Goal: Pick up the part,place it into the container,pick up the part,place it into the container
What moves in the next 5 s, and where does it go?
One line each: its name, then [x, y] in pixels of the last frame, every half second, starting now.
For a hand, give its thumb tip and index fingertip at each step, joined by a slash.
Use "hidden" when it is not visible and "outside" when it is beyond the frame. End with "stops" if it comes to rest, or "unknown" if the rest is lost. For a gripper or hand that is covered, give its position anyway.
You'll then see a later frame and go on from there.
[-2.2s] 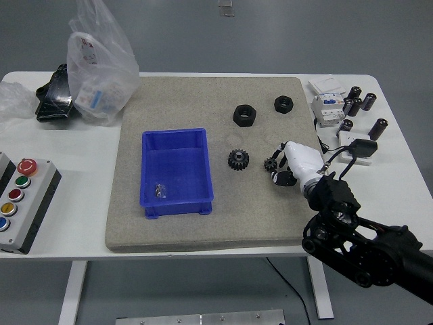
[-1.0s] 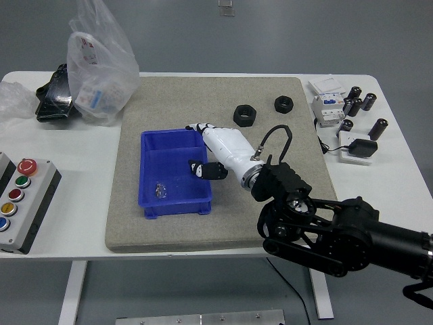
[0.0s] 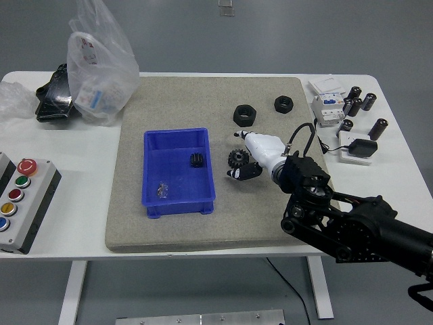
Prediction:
large black gear: [238, 160] [238, 160] [238, 155] [237, 159] [235, 174] [236, 172] [236, 172] [237, 171] [238, 167] stops
white and black robot hand: [228, 173]/[235, 134] [233, 173]/[239, 140] [232, 158]/[232, 137] [207, 139]/[205, 125] [205, 141]/[204, 121] [233, 156]/[238, 120] [230, 183]/[238, 142] [236, 186]/[243, 155] [242, 175]/[242, 154] [241, 166]/[239, 145] [235, 167]/[240, 139]

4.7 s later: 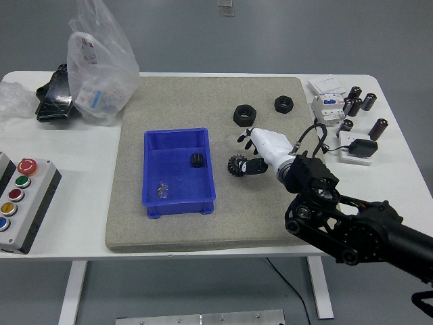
large black gear: [238, 165] [238, 165] [238, 165] [237, 158] [214, 140] [187, 164] [171, 174] [167, 173] stops
white and black robot hand: [239, 163]/[238, 141] [233, 170]/[241, 139] [227, 180]/[238, 144] [233, 171]/[237, 144] [213, 151]/[213, 123] [190, 166]/[185, 127] [194, 152]/[196, 112] [240, 125]/[247, 102] [324, 130]/[312, 108] [333, 149]/[310, 130] [342, 141]/[323, 121]

